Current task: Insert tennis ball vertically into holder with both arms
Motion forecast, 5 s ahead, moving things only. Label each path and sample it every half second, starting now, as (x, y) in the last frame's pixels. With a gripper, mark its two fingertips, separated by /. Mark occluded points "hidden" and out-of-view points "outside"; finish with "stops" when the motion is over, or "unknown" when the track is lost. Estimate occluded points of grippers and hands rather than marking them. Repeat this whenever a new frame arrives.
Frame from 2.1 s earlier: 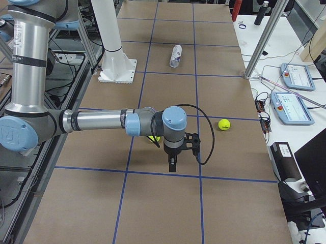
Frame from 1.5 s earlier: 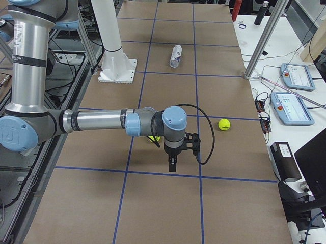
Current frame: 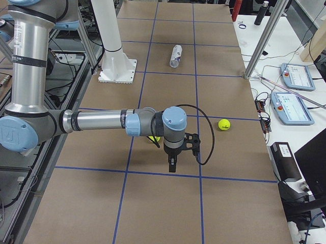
robot's left gripper: outside/(194, 4) (199, 23)/(189, 25) (192, 43)/(181, 46) (184, 52)/(173, 53) (180, 56)/(169, 56) (180, 60)/(169, 60) (179, 63)/(168, 63) (179, 66)/(169, 66) (180, 65)/(170, 65) (181, 65)/(171, 65) (181, 63)/(172, 63)

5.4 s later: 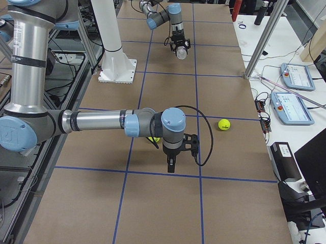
clear tennis ball can: (181, 52) (185, 53) (189, 53) (194, 54) (194, 57) (192, 59) stops
robot's left gripper: (186, 55)/(177, 57) (190, 50)/(180, 53) (195, 49)/(186, 53) (201, 46)/(192, 49) (200, 46)/(191, 49) (198, 51)/(190, 54) (198, 52)/(190, 56) stops
robot's right gripper: (172, 152)/(171, 170) (173, 152)/(172, 169) (173, 151)/(173, 168) (174, 150)/(173, 167) (174, 149)/(174, 167) (174, 149)/(174, 166) (174, 149)/(174, 166) (176, 145)/(177, 163) (176, 126)/(178, 143) (172, 124)/(175, 139) (165, 127)/(166, 140)

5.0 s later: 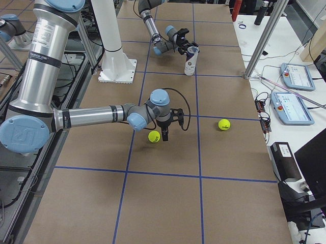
yellow tennis ball: (154, 136) (154, 136) (154, 136) (154, 136) (166, 112) (179, 87) (191, 62) (194, 48) (195, 39) (194, 41) (191, 60)
robot's right gripper: (166, 127)/(166, 140) (159, 131)/(160, 143) (155, 133)/(156, 145) (154, 133)/(155, 142) (170, 114)/(171, 123) (188, 83)/(189, 90) (193, 55)/(193, 62) (197, 42)/(196, 48) (196, 38)/(195, 44) stops

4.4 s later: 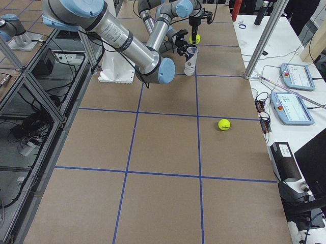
yellow tennis ball: (195, 39) (191, 57) (189, 70) stops
yellow tennis ball: (224, 125) (224, 125) (224, 125) (224, 125) (224, 125) (224, 125) (224, 125) (224, 124) (227, 111) (223, 91) (212, 65)
robot's right gripper: (195, 38)/(194, 44) (195, 36)/(194, 44) (201, 40)/(201, 48) (216, 62)/(220, 70) (230, 97)/(237, 107) (229, 111)/(236, 121) (223, 116)/(230, 126) (219, 121)/(226, 130) (224, 117)/(229, 124) (223, 89)/(226, 97) (208, 59)/(208, 66)

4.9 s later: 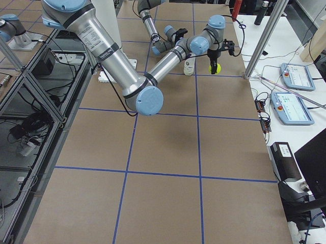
yellow tennis ball: (214, 69) (206, 58) (197, 47) (190, 41) (190, 56) (190, 63) stops
robot's left gripper: (196, 53)/(187, 57) (196, 53)/(187, 57) (196, 53)/(187, 57) (196, 53)/(187, 57) (196, 53)/(187, 57) (196, 53)/(187, 57) (197, 49)/(187, 53) (200, 41)/(190, 46) (201, 27)/(193, 33) (208, 14)/(200, 21) outside/(202, 5)
robot's right gripper: (212, 67)/(214, 74) (199, 44)/(198, 51) (190, 37)/(189, 44) (189, 37)/(189, 43) (189, 35)/(189, 43) (193, 36)/(193, 45) (205, 49)/(208, 58) (215, 68)/(220, 77) (213, 105)/(220, 118) (200, 137)/(207, 153) (190, 149)/(196, 166)

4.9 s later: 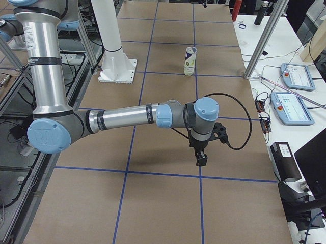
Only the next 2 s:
robot's left gripper: (211, 3)/(204, 9) outside/(195, 1) outside outside outside
robot's right gripper: (192, 147)/(199, 164) (188, 156)/(193, 173) (183, 161)/(187, 179) (181, 162)/(185, 181) (180, 163)/(184, 181)

